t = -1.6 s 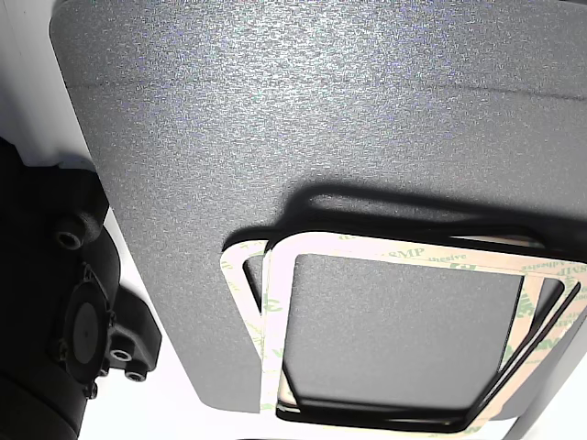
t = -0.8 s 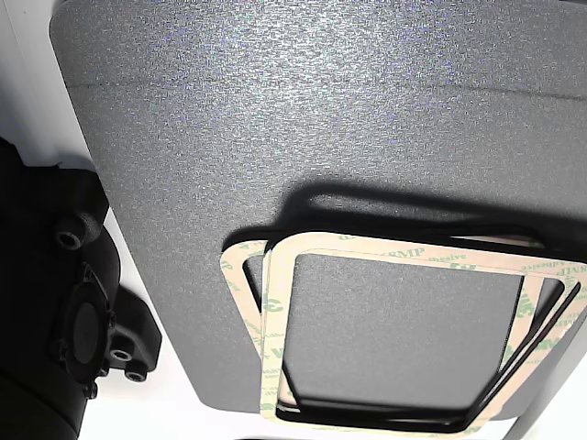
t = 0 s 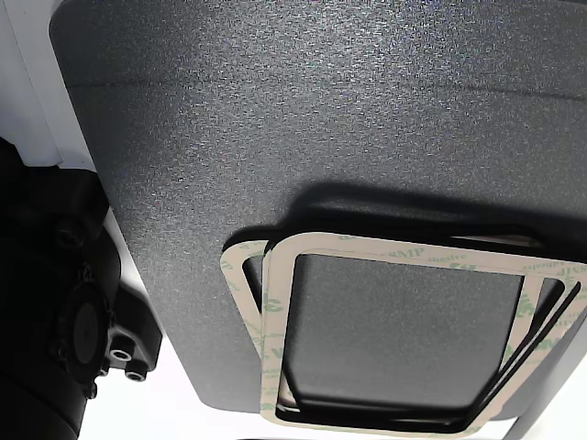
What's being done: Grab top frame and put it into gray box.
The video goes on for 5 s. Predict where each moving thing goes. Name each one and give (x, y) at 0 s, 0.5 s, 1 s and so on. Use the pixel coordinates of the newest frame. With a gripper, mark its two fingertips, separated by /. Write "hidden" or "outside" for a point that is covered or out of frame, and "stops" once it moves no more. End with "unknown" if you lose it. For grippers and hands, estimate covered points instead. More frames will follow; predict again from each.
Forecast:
rectangular adhesive-backed frame: (411, 334) (411, 334) (411, 334) (411, 334) (411, 334) (411, 334) (411, 334) (411, 334) (412, 337) (412, 339) (416, 361)
black robot gripper: outside outside outside (457, 426)/(536, 438) (508, 395)/(584, 407) (524, 365)/(585, 374) (534, 346)/(585, 352) (536, 343)/(585, 348) (538, 339)/(577, 345) (539, 336)/(570, 343) (541, 365)/(565, 369)

